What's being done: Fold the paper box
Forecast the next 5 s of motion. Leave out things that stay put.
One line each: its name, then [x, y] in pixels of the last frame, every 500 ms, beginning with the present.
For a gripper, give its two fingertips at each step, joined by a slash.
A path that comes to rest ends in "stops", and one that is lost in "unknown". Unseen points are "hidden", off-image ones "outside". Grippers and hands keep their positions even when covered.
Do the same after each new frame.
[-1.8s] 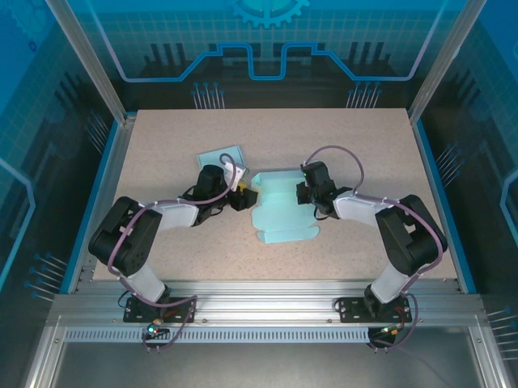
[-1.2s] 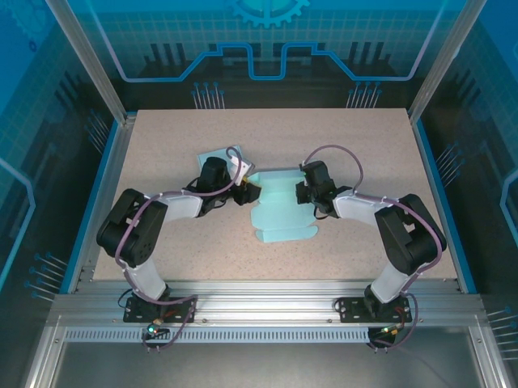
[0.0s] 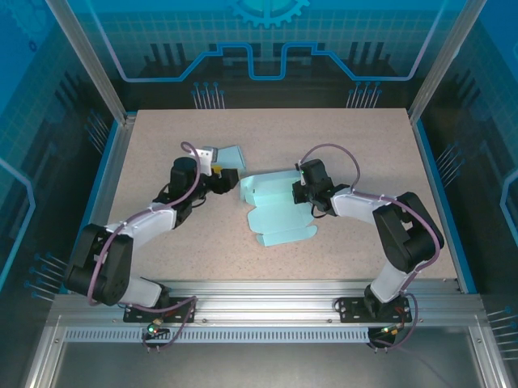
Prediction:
robot's left gripper: [221, 168]/[237, 171] [220, 180]/[231, 181] [234, 183]/[245, 185] [232, 195]/[243, 198] [244, 200]/[254, 203] [243, 198]/[256, 203] [246, 198]/[258, 204] [246, 198]/[254, 204] [251, 197]/[261, 204] [251, 196]/[261, 202] [250, 193]/[257, 196]

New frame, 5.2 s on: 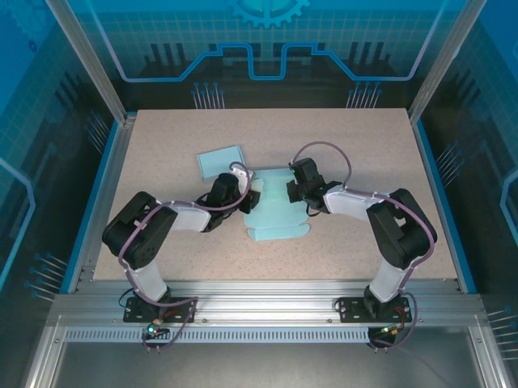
light blue paper box: [276, 203] [276, 204] [275, 204] [278, 222] [280, 224] [279, 213] [278, 206] [277, 207] [276, 208] [273, 211] [269, 214]
robot's left gripper: [250, 190]/[257, 193] [249, 184]/[253, 185] [250, 186]/[251, 186] [252, 211]/[253, 211] [251, 220]/[252, 220] [251, 214]/[252, 214] [245, 210]/[247, 210] [233, 220]/[237, 220] [224, 199]/[241, 195] [199, 199]/[221, 190] [193, 194]/[217, 186]
robot's right gripper: [295, 186]/[296, 186] [295, 186]/[296, 186] [295, 188]/[296, 188] [300, 205]/[302, 204] [297, 208]/[300, 207] [297, 204]/[299, 203] [299, 207]/[301, 206] [303, 207]/[305, 206] [300, 208]/[302, 207] [298, 207]/[300, 205] [276, 204]/[284, 194]

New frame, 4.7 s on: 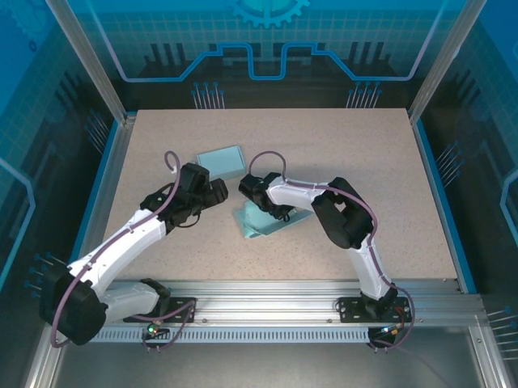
light blue paper box: [271, 213] [267, 214] [262, 216] [260, 216] [268, 210] [275, 203] [279, 200] [278, 200] [278, 199] [277, 194] [277, 190]
robot's left gripper: [196, 197]/[220, 189] [194, 193]/[217, 186] [207, 199]/[220, 196] [223, 207]/[231, 206] [235, 216]/[243, 215] [257, 221]/[265, 219] [240, 180]/[253, 182] [254, 185]/[262, 192] [252, 186]/[258, 191] [247, 192]/[252, 195] [249, 194]/[255, 195]
robot's right gripper: [290, 205]/[293, 203] [268, 202]/[279, 189] [265, 175]/[289, 160] [315, 219]/[341, 215] [293, 226]/[315, 225] [297, 190]/[316, 192] [322, 188]/[349, 194] [317, 216]/[341, 224] [308, 227]/[332, 235] [308, 225]/[330, 234] [294, 215]/[315, 224]

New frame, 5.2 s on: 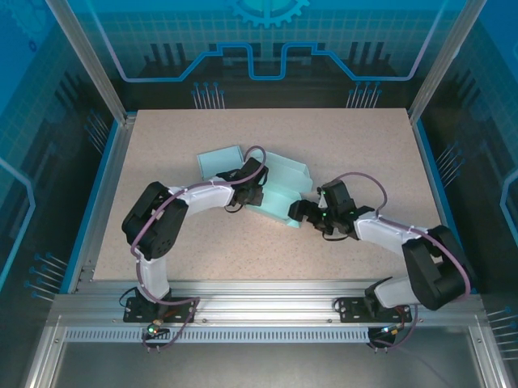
robot's left gripper: [248, 194]/[255, 195] [248, 194]/[255, 195] [249, 194]/[255, 196] [251, 195]/[257, 197] [251, 197]/[258, 199] [240, 189]/[257, 190] [211, 183]/[240, 180] [204, 182]/[234, 178] stops
robot's right gripper: [291, 213]/[312, 222] [287, 206]/[303, 214] [286, 204]/[299, 210] [289, 203]/[298, 207] [295, 207]/[300, 208] [298, 208]/[303, 207] [299, 207]/[301, 206] [296, 210]/[301, 207] [291, 208]/[301, 203] [292, 200]/[302, 196] [295, 193]/[297, 193]

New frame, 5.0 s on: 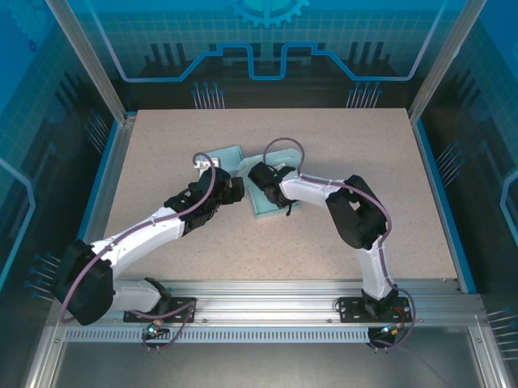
robot's left gripper: [206, 185]/[235, 182] [209, 184]/[238, 185] [217, 171]/[242, 181] [230, 173]/[245, 181] [236, 172]/[248, 179] [244, 169]/[249, 172] [248, 175]/[249, 176] [249, 171]/[250, 171] [247, 168]/[249, 168] [252, 160]/[255, 160] [250, 167]/[254, 166]
robot's right gripper: [295, 193]/[297, 192] [293, 199]/[301, 194] [287, 183]/[308, 175] [304, 171]/[323, 168] [295, 168]/[310, 164] [292, 164]/[303, 161] [294, 164]/[299, 163] [295, 170]/[295, 170] [292, 170]/[293, 170] [295, 166]/[295, 166] [293, 173]/[294, 173]

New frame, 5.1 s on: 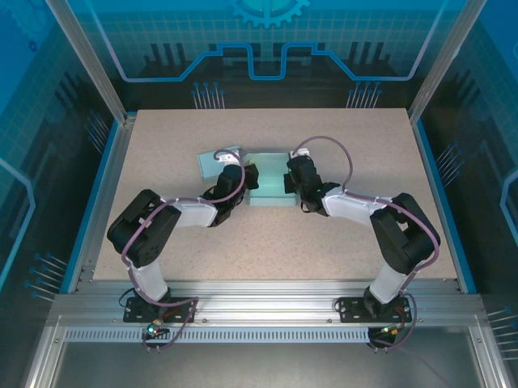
light blue paper box: [271, 179] [272, 184] [272, 186] [272, 188] [272, 189] [273, 191] stops
robot's left gripper: [250, 167]/[254, 167] [251, 173]/[255, 173] [252, 175]/[255, 174] [252, 175]/[256, 175] [253, 179]/[256, 178] [253, 179]/[256, 179] [253, 179]/[257, 178] [254, 178]/[258, 177] [255, 182]/[259, 182] [254, 184]/[258, 184] [258, 182]/[262, 181]
robot's right gripper: [293, 173]/[294, 173] [294, 176]/[295, 176] [294, 179]/[294, 179] [293, 180]/[293, 180] [293, 184]/[293, 184] [292, 186]/[293, 186] [293, 186]/[293, 186] [293, 186]/[294, 186] [294, 188]/[294, 188] [294, 192]/[294, 192] [294, 192]/[295, 192]

